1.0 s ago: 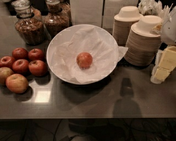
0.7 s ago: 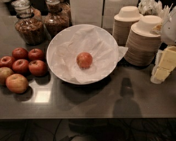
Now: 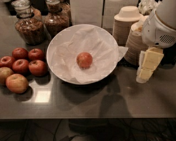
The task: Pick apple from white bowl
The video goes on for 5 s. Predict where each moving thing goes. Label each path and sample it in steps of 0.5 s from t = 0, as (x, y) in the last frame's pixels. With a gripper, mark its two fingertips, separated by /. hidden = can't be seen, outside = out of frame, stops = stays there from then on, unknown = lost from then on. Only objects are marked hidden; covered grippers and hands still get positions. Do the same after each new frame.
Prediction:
robot gripper with yellow fingers: (141, 81)/(134, 33) (135, 81)/(130, 34) (120, 80)/(116, 36) (105, 76)/(103, 36) (96, 75)/(96, 36) (92, 75)/(93, 37) (88, 75)/(89, 37) (88, 76)/(87, 39) (88, 77)/(85, 40) (87, 78)/(83, 41) (87, 77)/(82, 42)

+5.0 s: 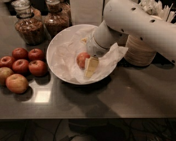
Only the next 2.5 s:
robot gripper with yellow fingers: (87, 77)/(82, 42) (85, 75)/(82, 46) (84, 72)/(82, 49) (83, 70)/(82, 52) (83, 69)/(82, 51) (83, 69)/(81, 50)

